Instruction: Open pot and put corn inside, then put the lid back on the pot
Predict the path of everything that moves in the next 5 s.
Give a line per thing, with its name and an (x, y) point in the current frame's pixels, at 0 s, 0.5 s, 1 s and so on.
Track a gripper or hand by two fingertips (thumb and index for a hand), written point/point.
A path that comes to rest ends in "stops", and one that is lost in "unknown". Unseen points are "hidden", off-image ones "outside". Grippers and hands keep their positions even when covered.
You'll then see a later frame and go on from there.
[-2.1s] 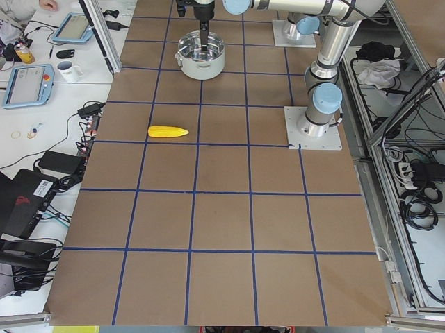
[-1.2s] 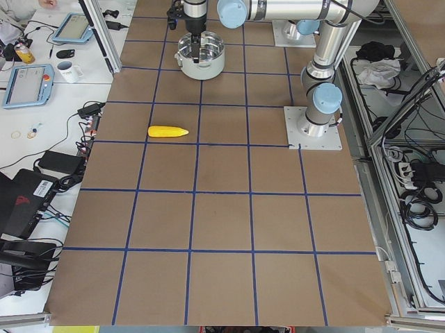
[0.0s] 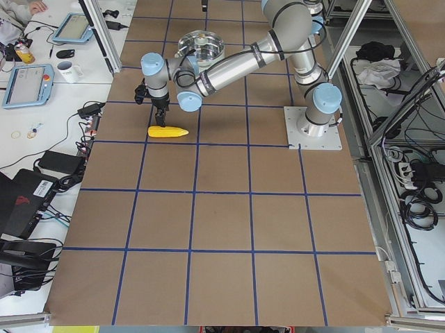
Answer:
yellow corn cob: (168, 132) (168, 132) (167, 131) (167, 129) (167, 128) (171, 115) (180, 92) (191, 62) (198, 48) (202, 43) (203, 47)
robot's left gripper: (164, 126)/(167, 111) (163, 133)/(168, 118) (164, 136)/(169, 121) (165, 137)/(169, 125) (165, 134)/(168, 127) (169, 119)/(170, 114) (177, 95)/(178, 91) (189, 63)/(190, 59) (199, 45)/(199, 41) (201, 46)/(201, 42) (202, 49)/(203, 45)
robot's right gripper: (205, 12)/(206, 2) (199, 36)/(201, 26) (198, 41)/(201, 32) (199, 43)/(201, 34) (199, 43)/(201, 36) (199, 42)/(201, 37) (198, 22)/(199, 18) outside outside stops

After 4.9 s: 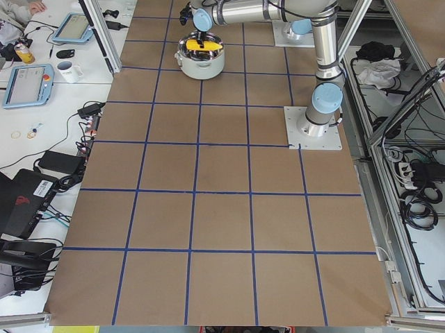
yellow corn cob: (203, 46) (201, 52) (200, 56) stops
glass pot lid: hidden hidden hidden hidden (206, 18) (200, 36) (200, 40) (201, 42) stops
robot's left gripper: (202, 48)/(203, 44) (201, 50)/(204, 40) (198, 50)/(202, 39) (193, 57)/(198, 44) (194, 59)/(197, 45) (197, 58)/(200, 45) (197, 57)/(200, 44) stops
robot's right gripper: outside outside outside outside (203, 14)/(205, 8) (198, 36)/(199, 31) (196, 35)/(198, 31) (198, 39)/(201, 34) stops

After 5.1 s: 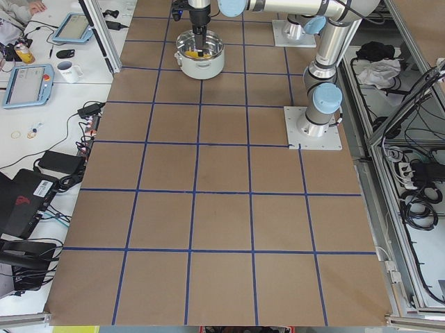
person's hand: (41, 3)/(47, 8) (41, 3)/(47, 8) (41, 3)/(47, 8) (41, 3)/(47, 8) (41, 3)/(47, 8) (41, 2)/(47, 7) (43, 2)/(49, 7) (54, 3)/(59, 8) (64, 3)/(69, 8) (72, 3)/(76, 9) (72, 3)/(76, 9)
robot's right gripper: (197, 41)/(199, 36) (198, 41)/(200, 36) (198, 42)/(201, 37) (199, 42)/(201, 37) (198, 41)/(201, 33) (198, 23)/(202, 14) outside outside stops

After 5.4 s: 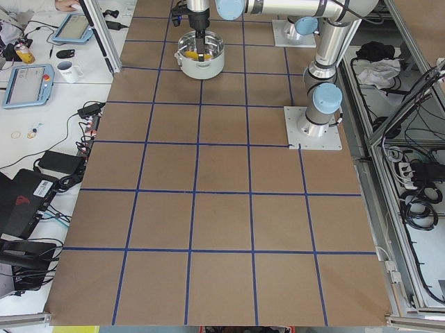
person's hand: (72, 3)/(76, 9) (72, 3)/(76, 9) (72, 3)/(76, 9) (72, 3)/(76, 9) (72, 3)/(76, 9) (72, 3)/(76, 9) (72, 3)/(76, 9) (72, 3)/(76, 9) (63, 3)/(67, 7) (54, 3)/(56, 7) (54, 7)/(55, 12)

